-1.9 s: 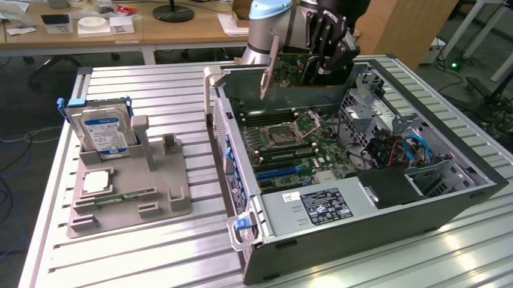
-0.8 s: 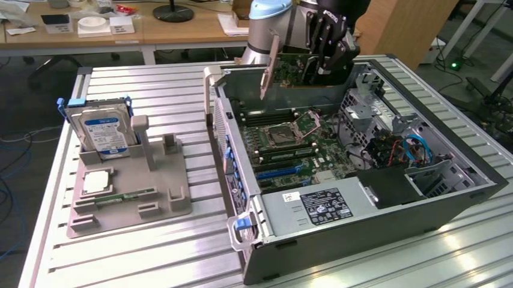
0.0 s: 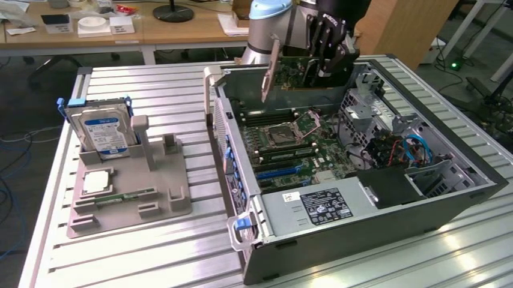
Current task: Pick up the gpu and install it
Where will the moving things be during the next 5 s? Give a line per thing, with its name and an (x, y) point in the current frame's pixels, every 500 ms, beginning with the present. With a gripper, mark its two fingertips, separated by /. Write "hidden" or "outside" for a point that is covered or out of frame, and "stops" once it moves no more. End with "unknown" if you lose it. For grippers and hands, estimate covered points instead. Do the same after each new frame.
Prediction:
green graphics card: (309, 72) (309, 75) (310, 78) (310, 81) (311, 85) (311, 89) (311, 93) (310, 95) (310, 99) stops
gripper: (312, 80)/(316, 86) (312, 83)/(316, 89) (312, 85)/(316, 91) (313, 87)/(318, 93) (314, 91)/(319, 97) (315, 96)/(319, 102) (315, 99)/(319, 105) (314, 101)/(318, 107) (313, 104)/(317, 110) stops

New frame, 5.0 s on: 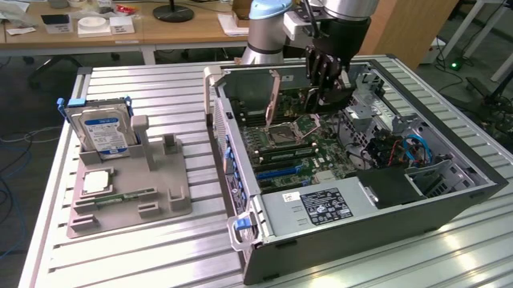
green graphics card: (309, 100) (309, 101) (309, 102) (309, 103) (308, 104) (308, 105) (307, 106) (304, 108) (300, 110) (297, 112) (295, 115)
gripper: (313, 106)/(317, 112) (313, 106)/(316, 112) (312, 107)/(316, 113) (312, 108)/(316, 114) (312, 109)/(316, 115) (311, 109)/(315, 116) (311, 111)/(315, 118) (309, 112)/(312, 119) (305, 114)/(308, 120) (303, 116)/(306, 123) (300, 119)/(304, 125)

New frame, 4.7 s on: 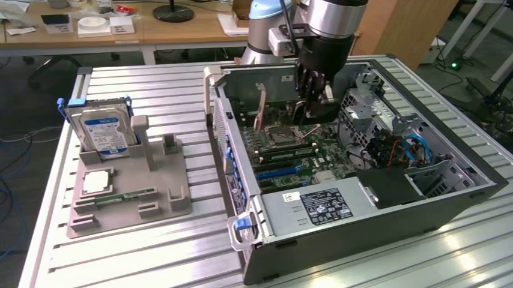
green graphics card: (296, 113) (295, 116) (294, 119) (293, 122) (293, 125) (292, 128) (292, 131) (292, 133) (292, 135) (292, 137) (293, 139)
gripper: (302, 117)/(305, 124) (300, 120)/(303, 126) (300, 124)/(303, 131) (299, 128)/(302, 134) (298, 130)/(301, 137) (299, 134)/(302, 141) (298, 136)/(301, 143) (297, 138)/(300, 145) (296, 138)/(299, 145) stops

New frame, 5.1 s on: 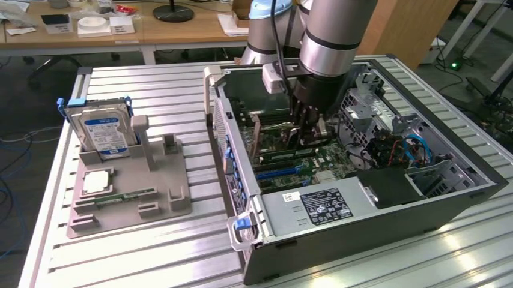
green graphics card: (293, 139) (293, 140) (292, 142) (291, 144) (290, 146) (288, 148) (286, 149) (286, 151) (285, 152) stops
gripper: (296, 142)/(299, 149) (295, 143)/(299, 150) (295, 145)/(298, 152) (294, 147)/(297, 154) (292, 149)/(295, 157) (291, 152)/(294, 159) (291, 152)/(294, 160) (290, 154)/(293, 161) (290, 155)/(293, 162) stops

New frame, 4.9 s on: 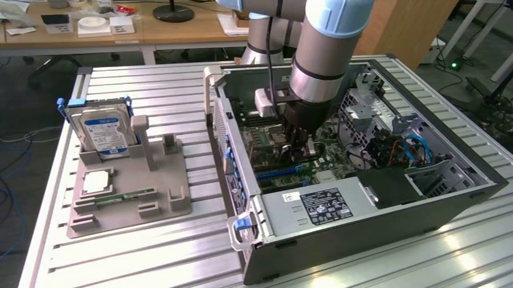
green graphics card: (285, 155) (285, 156) (285, 157) (284, 158) (283, 159) (281, 160) (281, 161) (280, 163) stops
gripper: (288, 157)/(291, 164) (287, 158)/(290, 165) (287, 159)/(290, 166) (286, 159)/(289, 167) (285, 161)/(288, 168) (283, 162)/(286, 169) (283, 162)/(285, 169) (283, 163)/(285, 170) stops

